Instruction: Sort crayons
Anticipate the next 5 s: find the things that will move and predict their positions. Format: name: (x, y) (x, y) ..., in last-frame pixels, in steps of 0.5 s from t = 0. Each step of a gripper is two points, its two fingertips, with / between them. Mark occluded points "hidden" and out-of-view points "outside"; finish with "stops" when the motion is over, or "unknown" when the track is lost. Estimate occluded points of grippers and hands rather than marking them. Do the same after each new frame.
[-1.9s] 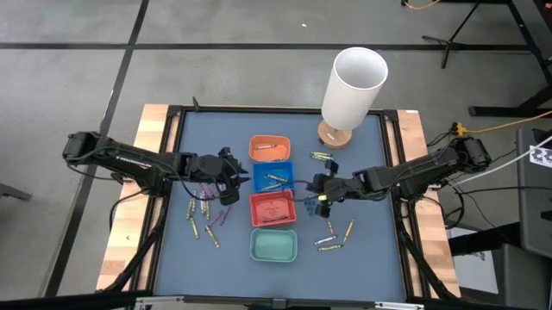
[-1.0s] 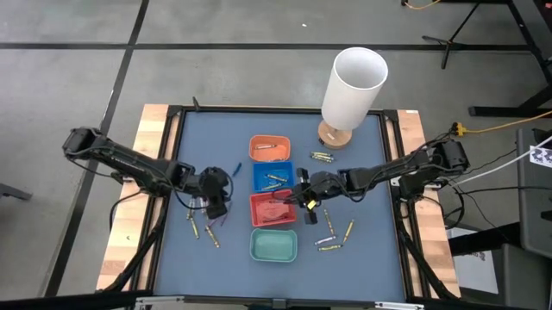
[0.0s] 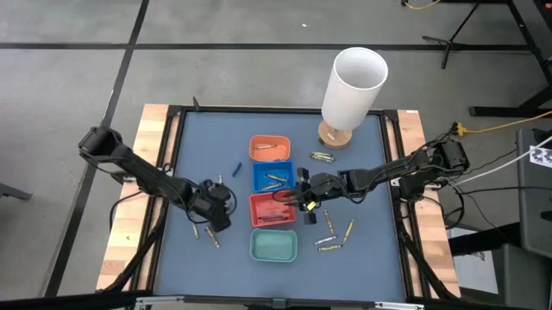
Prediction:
pink crayon: hidden hidden hidden hidden hidden hidden (251, 208) (263, 206) (268, 205) (272, 204) (275, 204)
yellow crayon: (212, 237) (213, 237) (214, 238) (219, 235) (229, 229) (235, 225) stops
robot's left gripper: (227, 206)/(229, 210) (230, 207)/(232, 211) (231, 207)/(233, 211) (233, 209)/(233, 209) (233, 209)/(233, 209) (237, 208)/(237, 209) (253, 211)/(253, 212) (263, 204)/(263, 204) (271, 204)/(271, 205) stops
robot's right gripper: (285, 204)/(284, 197) (285, 204)/(284, 197) (285, 204)/(284, 197) (295, 202)/(294, 195) (313, 199)/(312, 192) (328, 200)/(327, 193) (329, 200)/(329, 193) (330, 200)/(330, 193) (329, 200)/(329, 193) (334, 209)/(333, 203) (342, 219)/(340, 213)

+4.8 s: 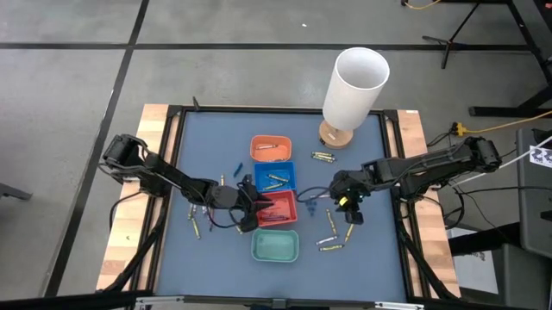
yellow crayon: (349, 230) (349, 230) (349, 230) (349, 230) (348, 230) (344, 231) (332, 236) (315, 241) (300, 243) (290, 233) (293, 236)
robot's left gripper: (273, 201)/(273, 205) (273, 201)/(273, 205) (273, 201)/(273, 205) (273, 201)/(273, 205) (273, 201)/(273, 205) (273, 201)/(274, 205) (273, 203)/(273, 207) (272, 206)/(272, 211) (271, 211)/(271, 216) (267, 213)/(266, 218) (254, 210)/(253, 215)
robot's right gripper: (337, 212)/(336, 206) (348, 228)/(346, 221) (351, 235)/(349, 228) (354, 231)/(351, 225) (353, 229)/(351, 225) (350, 229)/(350, 228) (333, 231)/(332, 230) (317, 244)/(316, 242) (297, 244)/(296, 243) (288, 234)/(288, 232) (290, 239)/(289, 238)

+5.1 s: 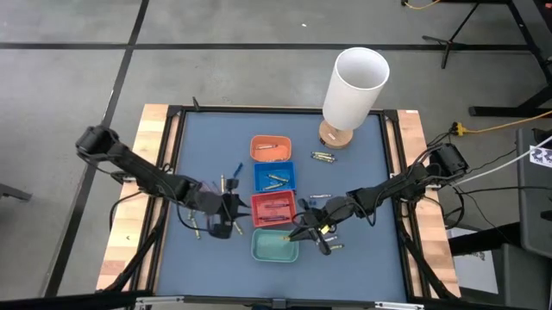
yellow crayon: (236, 224) (236, 224) (236, 224) (236, 224) (236, 224) (237, 224) (239, 225) (248, 229) (262, 233) (271, 237) (274, 242)
yellow crayon: (293, 236) (271, 244) (268, 245) (267, 245) (267, 245) (267, 245) (267, 245) (267, 245) (267, 245) hidden hidden
robot's left gripper: (251, 210)/(250, 215) (240, 218)/(239, 223) (239, 220)/(237, 225) (238, 223)/(236, 227) (238, 222)/(236, 226) (237, 224)/(236, 225) (237, 224)/(237, 225) (242, 229)/(241, 229) (261, 231)/(261, 232) (275, 240)/(275, 241) (272, 248)/(272, 249)
robot's right gripper: (290, 239)/(289, 238) (289, 239)/(288, 234) (290, 239)/(288, 234) (289, 238)/(287, 233) (289, 238)/(288, 233) (295, 236)/(293, 231) (311, 225)/(309, 219) (323, 205)/(322, 200) (329, 189)/(329, 184) (331, 183)/(332, 178) (331, 183)/(332, 178)

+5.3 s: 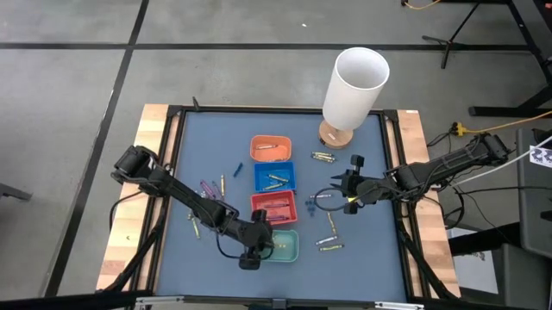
blue crayon with yellow wrapper: (322, 158) (322, 158) (322, 158) (322, 158) (322, 158) (322, 159) (322, 159) (320, 161) (317, 163) (312, 157) (295, 152)
robot's left gripper: (274, 246)/(273, 248) (280, 235)/(279, 240) (292, 206)/(291, 211) (293, 167)/(293, 173) (291, 157)/(292, 162) (291, 157)/(292, 163) (291, 157)/(292, 163) (291, 157)/(291, 162) (267, 158)/(268, 163) (242, 168)/(243, 172) (233, 171)/(235, 174)
robot's right gripper: (331, 183)/(332, 178) (331, 176)/(332, 172) (329, 165)/(331, 161) (328, 158)/(329, 154) (324, 158)/(326, 155) (324, 164)/(325, 160) (323, 168)/(324, 164) (324, 167)/(324, 167) (322, 166)/(322, 166) (317, 160)/(317, 159) (296, 153)/(296, 153)

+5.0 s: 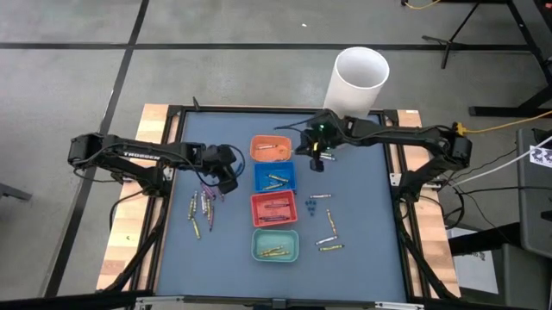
blue crayon with yellow wrapper: (295, 152) (275, 171) (274, 171) (271, 173) (273, 183) stops
robot's left gripper: (233, 171)/(235, 174) (232, 171)/(235, 175) (226, 174)/(229, 177) (222, 175)/(225, 177) (221, 182)/(225, 184) (223, 182)/(227, 184) (223, 182)/(227, 184) (222, 182)/(226, 184) (224, 183)/(225, 183) (232, 184)/(232, 184) (262, 204)/(262, 204)
robot's right gripper: (296, 153)/(296, 153) (278, 171)/(278, 170) (276, 170)/(276, 170) (277, 172)/(276, 166) (277, 172)/(276, 166) (277, 172)/(276, 166) (279, 171)/(278, 165) (300, 164)/(300, 157) (318, 171)/(318, 164) (326, 176)/(325, 170) (327, 176)/(326, 170)

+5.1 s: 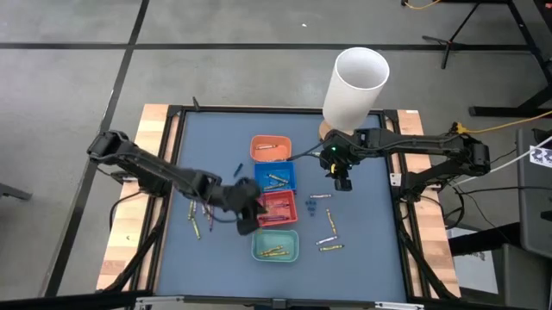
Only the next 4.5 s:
lavender crayon: (321, 196) (321, 196) (321, 196) (321, 196) (321, 196) (321, 196) (321, 196) (320, 196) (320, 196) (305, 176)
robot's left gripper: (267, 211)/(267, 212) (276, 242)/(276, 243) (276, 242)/(275, 245) (276, 240)/(275, 246) (276, 240)/(276, 246) (276, 239)/(276, 245) (276, 239)/(276, 245) (278, 235)/(278, 241) (275, 232)/(275, 238) (264, 220)/(264, 227)
robot's right gripper: (327, 176)/(326, 170) (327, 176)/(326, 170) (328, 179)/(328, 173) (327, 183)/(326, 177) (322, 196)/(321, 189) (328, 196)/(327, 190) (326, 198)/(325, 192) (325, 197)/(325, 194) (325, 196)/(324, 194) (316, 174)/(316, 173)

